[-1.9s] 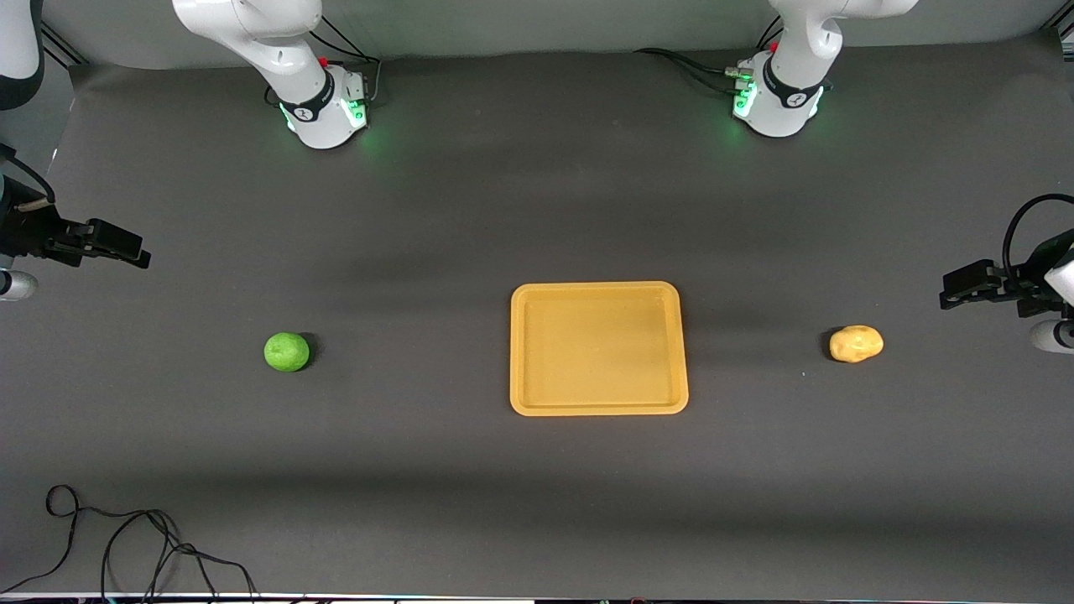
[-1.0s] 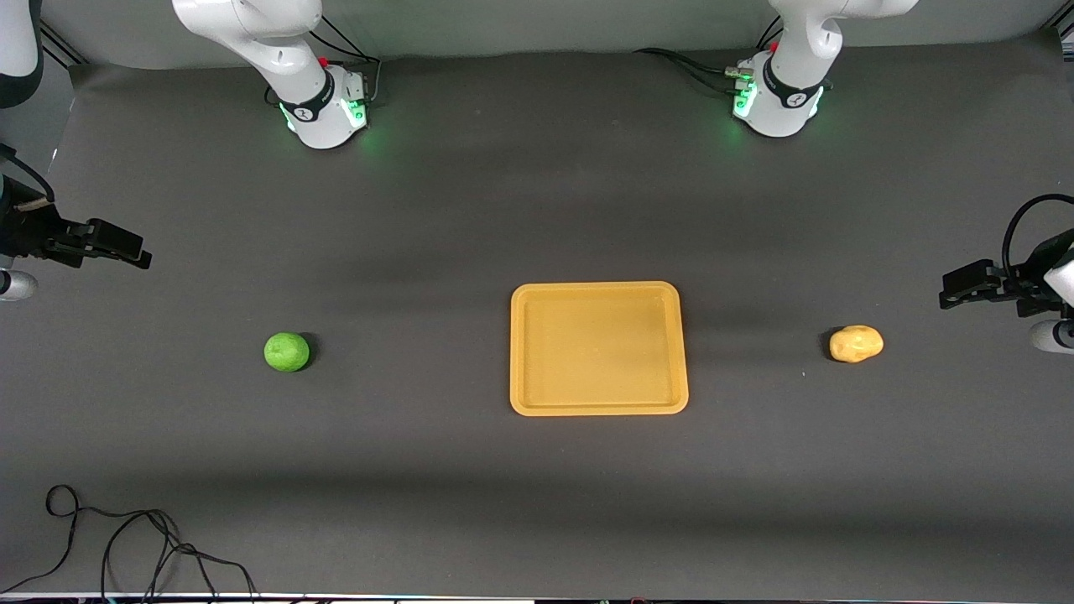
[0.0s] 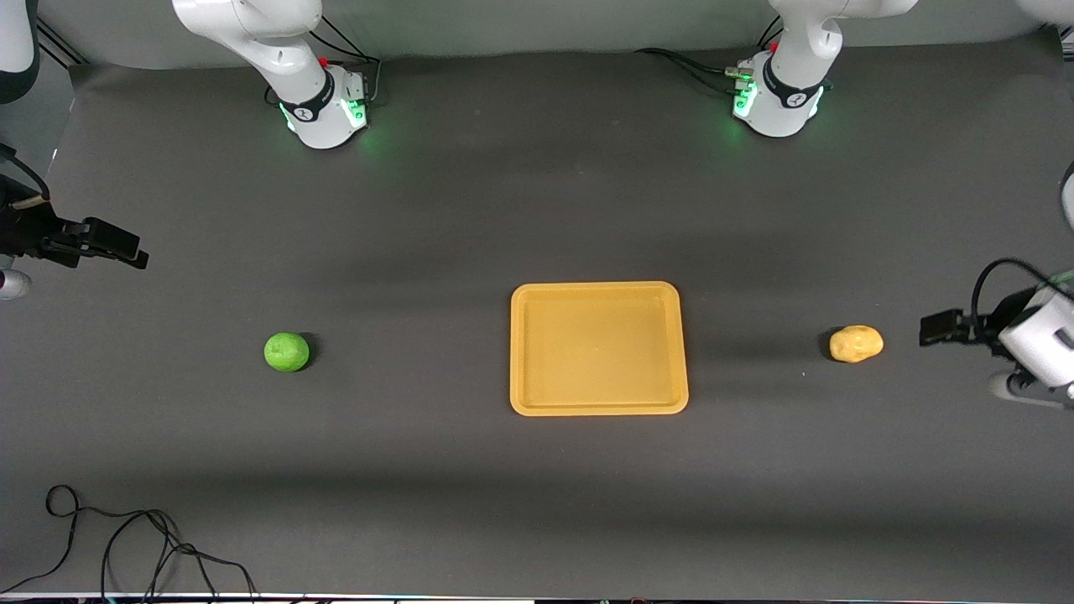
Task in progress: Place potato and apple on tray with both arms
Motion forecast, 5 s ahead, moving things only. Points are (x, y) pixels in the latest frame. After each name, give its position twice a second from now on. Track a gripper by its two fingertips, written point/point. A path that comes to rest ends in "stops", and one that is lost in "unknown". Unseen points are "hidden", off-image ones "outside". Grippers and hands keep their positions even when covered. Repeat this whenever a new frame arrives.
robot's left gripper: (925, 339)/(992, 347) (900, 381)/(959, 391) (862, 402)/(913, 411) (852, 393)/(900, 402) (843, 377)/(889, 387) (843, 356)/(889, 366) (835, 345)/(879, 355) (833, 342)/(878, 353) (832, 337)/(876, 349) stops

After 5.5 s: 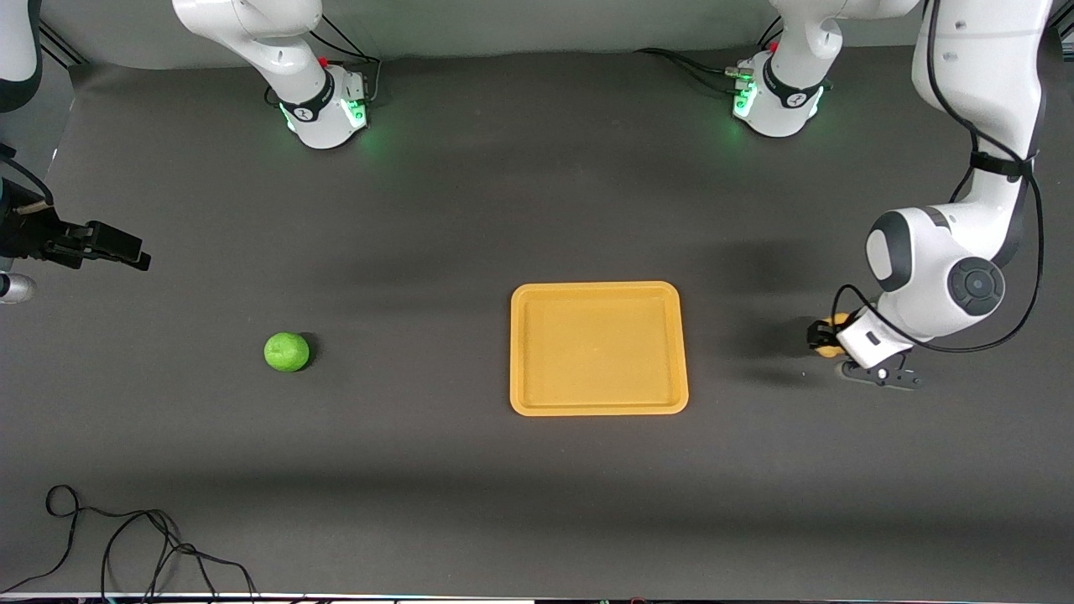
yellow potato: (836, 337) (768, 339) (700, 341) (652, 344) (635, 345) stops
robot's left gripper: (814, 345)/(845, 350) (744, 333)/(779, 332) (680, 344)/(711, 338) (630, 353)/(659, 344) (622, 363)/(650, 354) (618, 364)/(652, 353) (618, 366)/(659, 353) (712, 349)/(765, 343) (874, 309)/(938, 311) (938, 275)/(1004, 280) (937, 270)/(1002, 276)
robot's right gripper: (84, 262)/(146, 264) (84, 262)/(146, 264) (98, 274)/(158, 276) (105, 276)/(165, 277) (105, 277)/(165, 278) (124, 292)/(184, 291) (183, 329)/(235, 328) (232, 339)/(277, 339) (252, 356)/(295, 356) (261, 354)/(303, 355) (264, 356)/(298, 357)

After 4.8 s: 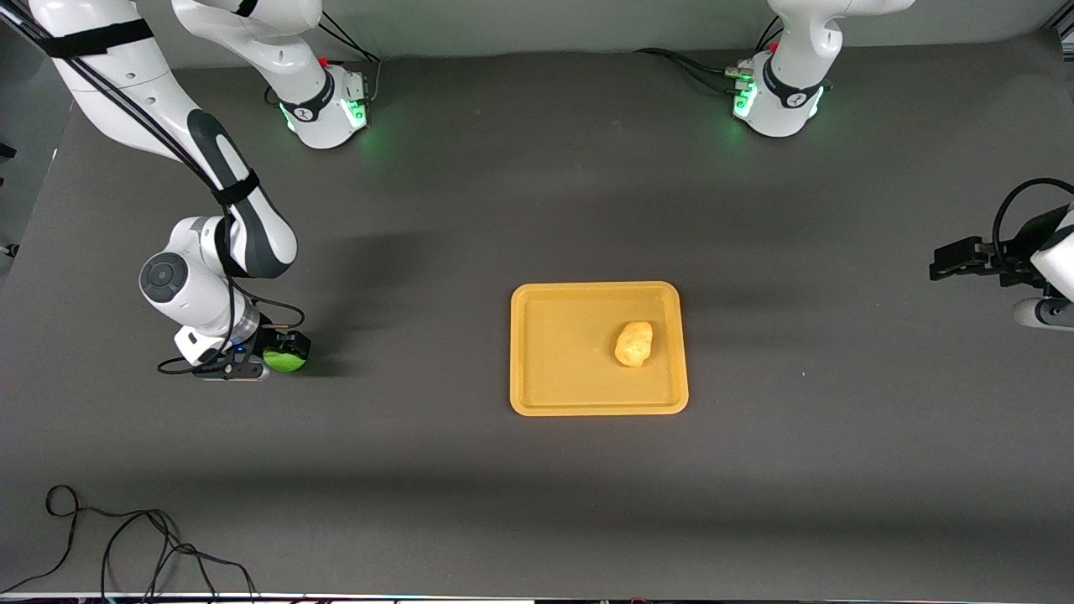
green apple: (285, 351) (247, 347) (237, 334) (390, 322) (536, 315) (578, 325) (576, 339) (574, 343) stops
robot's right gripper: (265, 354)/(303, 355) (236, 356)/(273, 356) (184, 341)/(232, 337) (369, 327)/(418, 327) (516, 316)/(560, 320) (555, 328)/(593, 331) (550, 344)/(586, 347) (553, 345)/(588, 348) (549, 349)/(584, 352) (546, 348)/(590, 352) (525, 328)/(578, 334)

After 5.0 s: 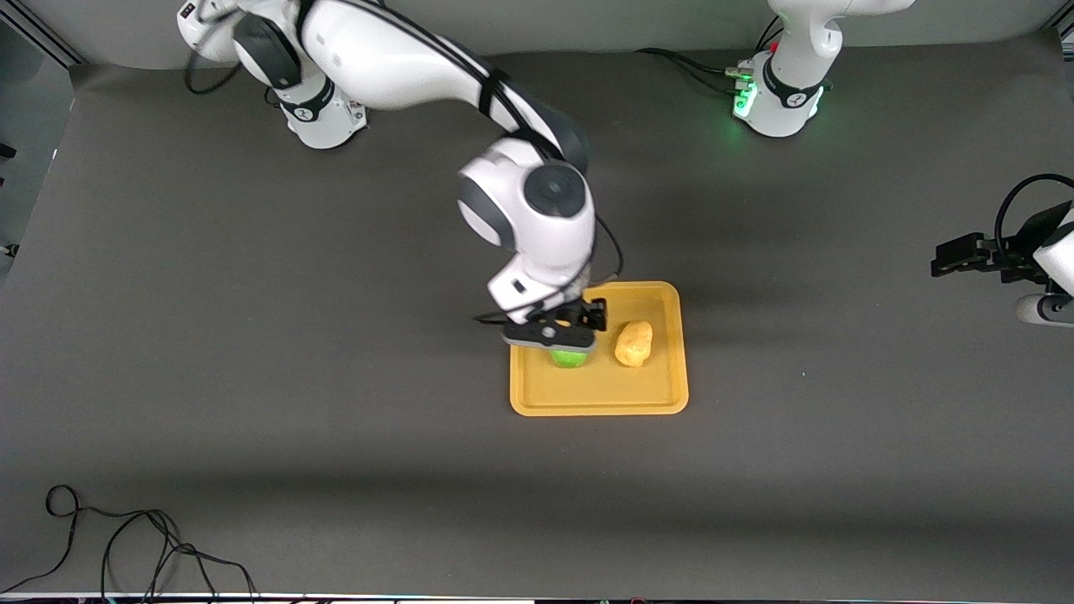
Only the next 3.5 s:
robot's left gripper: (937, 270)/(1001, 275) (936, 270)/(1001, 275) (935, 270)/(1001, 275) (940, 270)/(1011, 276) (951, 270)/(1026, 276) stops
robot's right gripper: (528, 329)/(580, 335) (396, 312)/(461, 314) (196, 292)/(267, 285) (65, 278)/(138, 269) (49, 276)/(121, 271) (55, 273)/(125, 269) (68, 261)/(134, 259) (67, 260)/(133, 258)

